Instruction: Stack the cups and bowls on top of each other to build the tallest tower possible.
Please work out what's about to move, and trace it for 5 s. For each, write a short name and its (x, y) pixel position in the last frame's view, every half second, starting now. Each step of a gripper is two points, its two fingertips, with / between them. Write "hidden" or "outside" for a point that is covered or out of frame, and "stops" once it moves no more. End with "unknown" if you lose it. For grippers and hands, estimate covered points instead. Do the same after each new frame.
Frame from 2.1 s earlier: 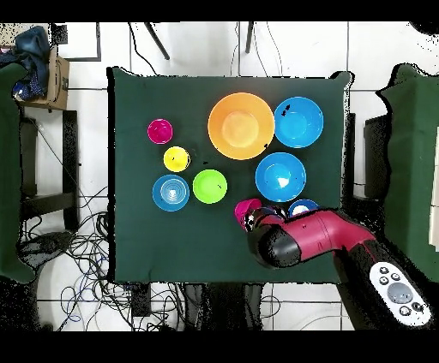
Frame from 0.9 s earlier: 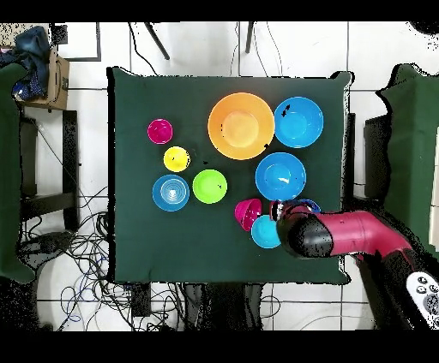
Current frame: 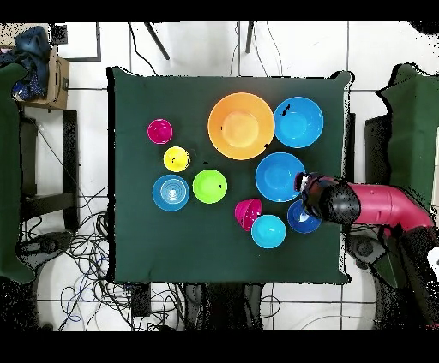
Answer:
gripper: (302, 175)/(315, 177) (308, 163)/(321, 167) (316, 157)/(327, 161) (317, 153)/(329, 158) (315, 150)/(327, 154) (313, 149)/(324, 153) (325, 154)/(337, 159) (336, 156)/(348, 162) (334, 156)/(346, 161) (328, 149)/(340, 154) (327, 144)/(339, 149)

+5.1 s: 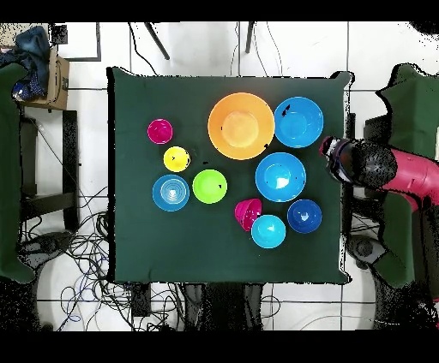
blue bowl: (298, 122) (298, 122) (298, 122) (298, 122) (298, 122) (299, 122) (303, 126) (298, 130) (288, 133) stops
large orange bowl: (241, 126) (241, 126) (241, 126) (241, 126) (241, 126) (241, 126) (241, 126) (237, 127) (232, 128) stops
gripper: (327, 143)/(339, 148) (327, 138)/(339, 144) (319, 140)/(331, 145) (316, 141)/(328, 146) (313, 141)/(325, 146) (305, 144)/(317, 149) (298, 146)/(309, 151) (294, 148)/(305, 153) (301, 146)/(302, 146) (305, 144)/(305, 144) (308, 145)/(308, 145)

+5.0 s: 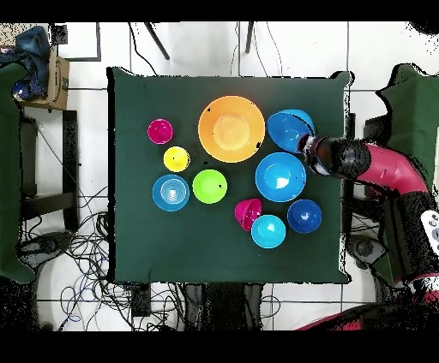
blue bowl: (291, 131) (298, 136) (305, 137) (306, 134) (301, 128) (288, 126) (275, 130) (264, 131) (255, 130) (252, 129) (250, 129)
gripper: (308, 144)/(308, 144) (314, 151)/(314, 151) (323, 152)/(323, 152) (322, 149)/(322, 149) (317, 145)/(317, 145) (303, 143)/(303, 143) (290, 148)/(290, 148) (280, 147)/(280, 147) (272, 145)/(272, 145) stops

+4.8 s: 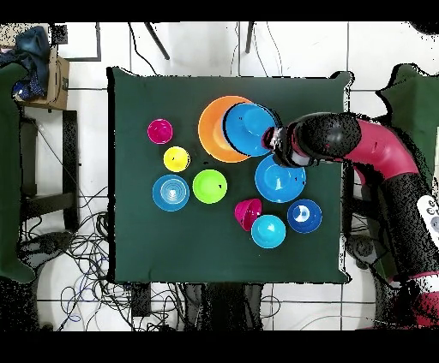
blue bowl: (251, 129) (249, 129) (241, 124) (234, 127) stops
gripper: (269, 144)/(269, 144) (268, 144)/(268, 144) (261, 140)/(261, 140) (252, 138)/(255, 139) (248, 135)/(261, 140) (252, 136)/(264, 141) (269, 145)/(281, 150) (276, 155)/(288, 159) (275, 157)/(287, 161) (273, 158)/(285, 161) (270, 157)/(283, 160)

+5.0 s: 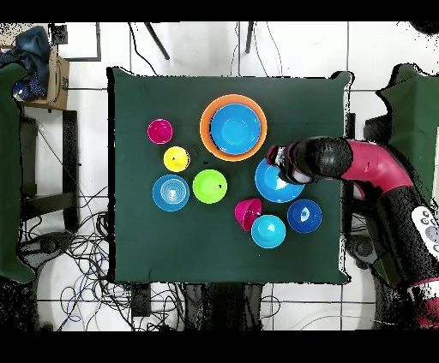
gripper: (270, 157)/(282, 160) (267, 156)/(279, 159) (261, 155)/(274, 158) (261, 155)/(273, 158) (261, 155)/(273, 158) (260, 155)/(273, 158) (259, 154)/(271, 157) (257, 149)/(269, 152) (255, 144)/(267, 148) (251, 144)/(263, 147) (252, 145)/(264, 149)

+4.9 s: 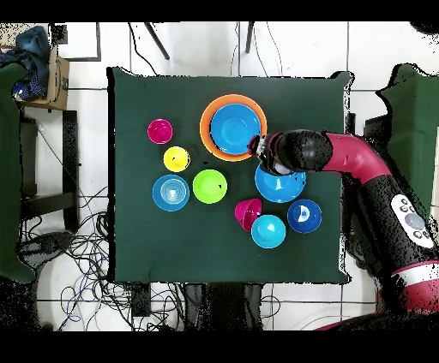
gripper: (252, 145)/(264, 148) (250, 147)/(262, 151) (251, 150)/(263, 153) (251, 150)/(263, 153) (251, 151)/(264, 154) (251, 152)/(263, 155) (252, 153)/(264, 156) (253, 155)/(265, 157) (251, 160)/(263, 162) stops

